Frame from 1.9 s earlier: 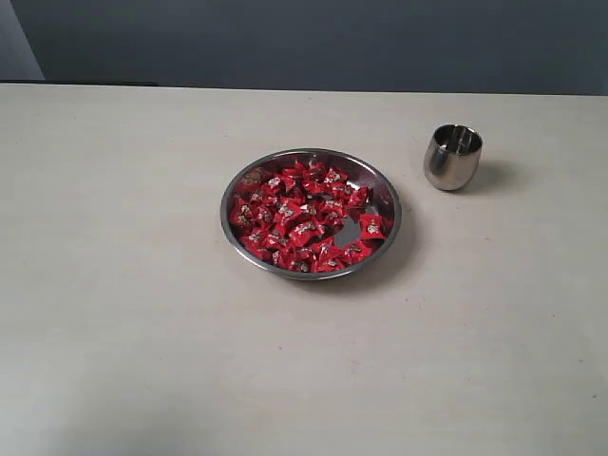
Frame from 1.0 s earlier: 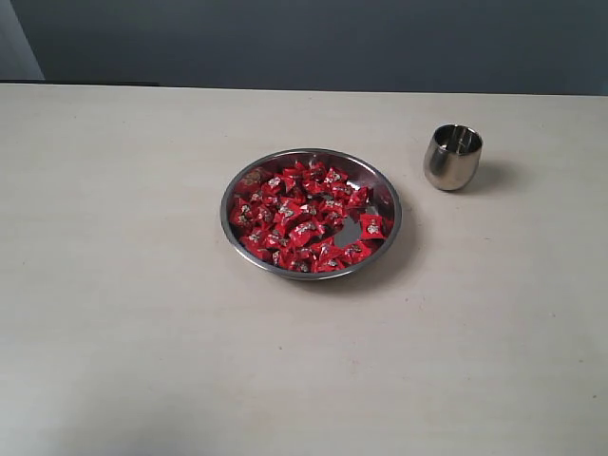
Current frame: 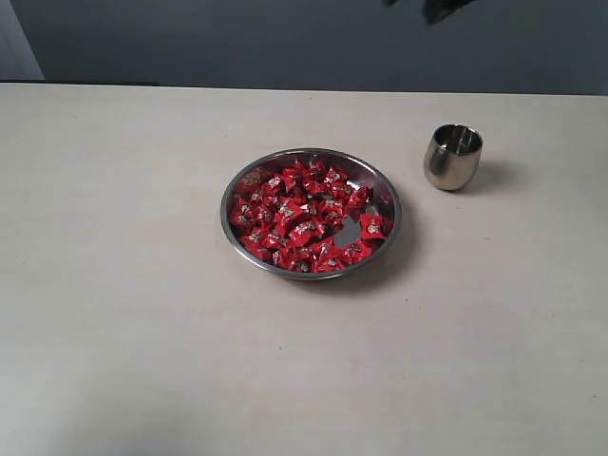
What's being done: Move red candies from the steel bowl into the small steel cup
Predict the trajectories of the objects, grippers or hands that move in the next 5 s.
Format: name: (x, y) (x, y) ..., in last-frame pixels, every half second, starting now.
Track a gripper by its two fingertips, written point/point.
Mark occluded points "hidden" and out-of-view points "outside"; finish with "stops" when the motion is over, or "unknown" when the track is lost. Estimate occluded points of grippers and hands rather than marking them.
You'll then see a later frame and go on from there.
red wrapped candy: (287, 214) (287, 214) (288, 217) (284, 219) (282, 220) (283, 218) (281, 221) (278, 222) (275, 218) (275, 165) (372, 119)
robot's right gripper: outside (261, 187)/(290, 177) (267, 218)/(295, 208) (276, 216)/(292, 210) (280, 223)/(292, 218) (282, 201)/(282, 201) (266, 224)/(291, 211) (273, 228)/(292, 216) (274, 235)/(283, 230) (274, 180)/(283, 173) (382, 112)/(393, 106)

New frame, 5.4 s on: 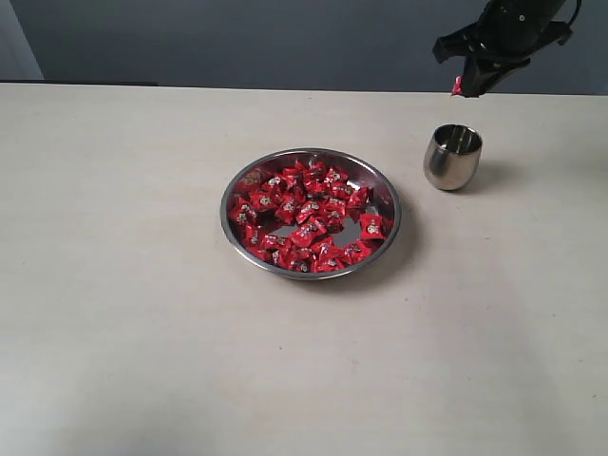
red wrapped candy: (307, 233) (307, 233) (307, 233) (307, 233) (307, 233) (310, 232) (310, 199) (376, 159) (455, 127) (455, 149) (455, 149)
robot's right gripper: (457, 93)/(470, 91) (450, 122)/(469, 119) (437, 116)/(462, 113) (295, 155)/(318, 147) (287, 215)/(318, 201) (288, 246)/(320, 231) (302, 219)/(305, 217) (386, 146)/(389, 144) (460, 124)/(463, 123) (452, 123)/(480, 115) (292, 169)/(314, 162)

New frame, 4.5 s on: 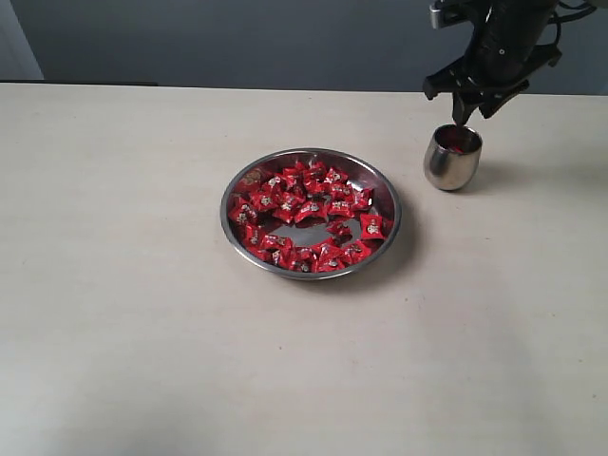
red wrapped candy: (265, 200) (265, 200) (265, 200) (260, 199) (273, 171) (399, 101) (461, 105) (459, 134) (457, 145) stops
robot's right gripper: (452, 123)/(480, 115) (285, 174)/(309, 166) (245, 205)/(275, 190) (258, 202)/(260, 201) (270, 171)/(270, 171) (391, 96)/(391, 96) (453, 99)/(453, 99) (454, 124)/(456, 123) (432, 118)/(457, 112) (347, 116)/(370, 110) (284, 191)/(305, 180)

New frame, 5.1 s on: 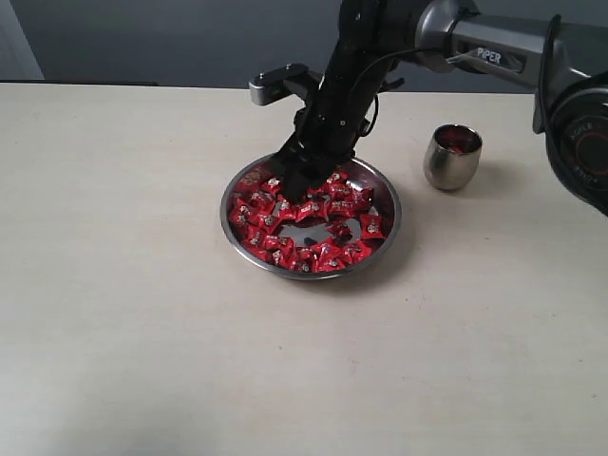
red wrapped candy: (311, 211) (312, 211) (316, 212) (320, 212) (325, 212) (330, 208) (337, 183) (403, 102) (442, 127) (458, 145) (456, 149)
robot's right gripper: (281, 200)/(305, 188) (259, 202)/(285, 190) (272, 217)/(292, 205) (283, 212)/(284, 211) (305, 226)/(324, 210) (320, 225)/(332, 213) (313, 196)/(322, 187) (385, 107)/(397, 101) (451, 108)/(464, 104) (443, 131)/(463, 127) (317, 140)/(335, 138)

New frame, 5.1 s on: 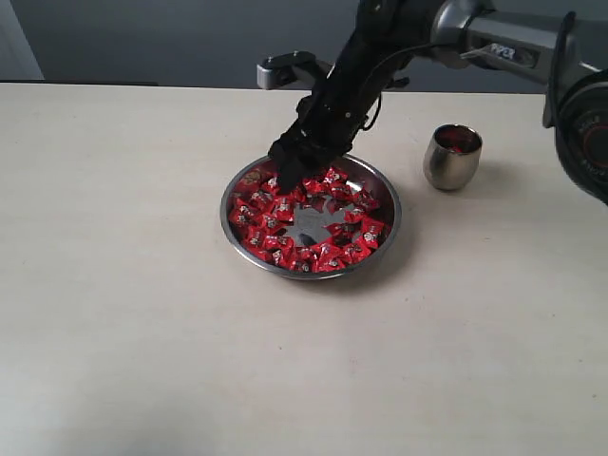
red wrapped candy: (283, 208) (280, 210) (315, 159) (423, 103) (461, 109) (462, 141) (460, 149) stops
red wrapped candy: (313, 187) (313, 187) (313, 187) (313, 187) (313, 187) (313, 187) (313, 187) (313, 187) (313, 187) (314, 186) (370, 140)
robot's right gripper: (278, 183)/(301, 173) (265, 215)/(286, 205) (299, 149)/(310, 142) (412, 93)/(425, 89) (442, 103)/(455, 100) (447, 119)/(469, 114) (412, 117)/(435, 115) (298, 150)/(318, 144) (296, 190)/(315, 179) (301, 199)/(311, 194) (329, 124)/(339, 118)

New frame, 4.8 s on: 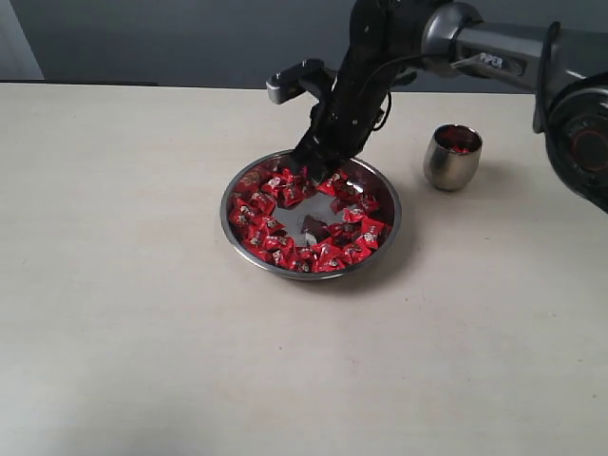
red wrapped candy: (318, 173) (448, 91) (451, 111) (453, 131) (455, 143) stops
red wrapped candy: (293, 195) (293, 195) (293, 195) (293, 195) (293, 195) (292, 195) (295, 194) (346, 157) (398, 120) (441, 96) (454, 124)
robot's right gripper: (306, 188)/(316, 182) (427, 94)/(439, 90) (449, 110)/(461, 107) (451, 116)/(470, 111) (351, 127)/(367, 124) (271, 183)/(296, 170) (272, 196)/(296, 183) (285, 192)/(286, 192) (316, 108)/(316, 108) (441, 84)/(442, 84) (456, 117)/(456, 117)

